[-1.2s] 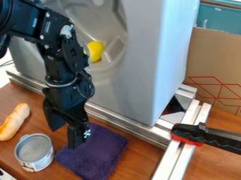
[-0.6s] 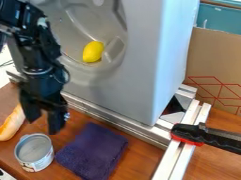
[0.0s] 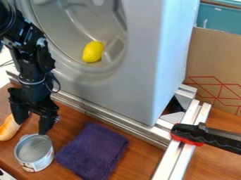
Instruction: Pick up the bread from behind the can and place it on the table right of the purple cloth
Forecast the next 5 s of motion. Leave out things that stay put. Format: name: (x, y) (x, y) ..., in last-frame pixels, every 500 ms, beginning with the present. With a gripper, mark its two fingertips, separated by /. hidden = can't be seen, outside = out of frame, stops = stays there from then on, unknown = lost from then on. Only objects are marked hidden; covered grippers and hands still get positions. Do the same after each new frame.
bread loaf: (14, 123) (14, 123) (14, 123) (13, 124) (13, 126) (19, 123) (49, 94) (75, 117) (102, 138) (114, 151) (118, 162)
black robot gripper: (20, 124)/(43, 135) (5, 118)/(27, 127) (1, 116)/(19, 127) (1, 119)/(17, 130) (2, 125)/(18, 134) (9, 125)/(25, 132) (41, 97)/(54, 106) (67, 119)/(82, 128) (94, 141)/(110, 149) (106, 155)/(123, 162) (107, 166)/(125, 170)

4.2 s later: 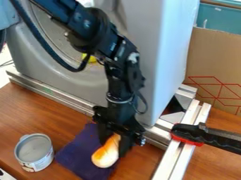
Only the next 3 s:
bread loaf: (113, 145) (116, 156) (119, 166) (122, 174) (127, 168) (126, 166) (126, 166)
black robot gripper: (105, 148)/(122, 157) (106, 159)/(124, 165) (107, 171)/(126, 173) (109, 179)/(129, 179) (116, 175)/(139, 179) (108, 163)/(135, 178) (89, 146)/(119, 160)

